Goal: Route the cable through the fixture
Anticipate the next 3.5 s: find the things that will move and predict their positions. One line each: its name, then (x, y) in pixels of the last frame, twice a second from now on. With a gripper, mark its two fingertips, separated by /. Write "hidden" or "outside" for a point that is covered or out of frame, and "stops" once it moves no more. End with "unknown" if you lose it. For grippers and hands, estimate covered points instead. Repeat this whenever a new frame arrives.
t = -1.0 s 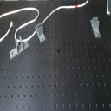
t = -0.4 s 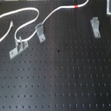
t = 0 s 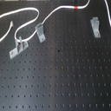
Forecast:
white cable with red band: (44, 19) (46, 19) (46, 19) (47, 19) (47, 20) stops
robot gripper: outside (100, 6)/(99, 4) (95, 9)/(94, 8) (92, 15)/(91, 14) (92, 23)/(91, 21) (92, 25)/(91, 23) (90, 26)/(89, 24) (88, 28)/(87, 25)

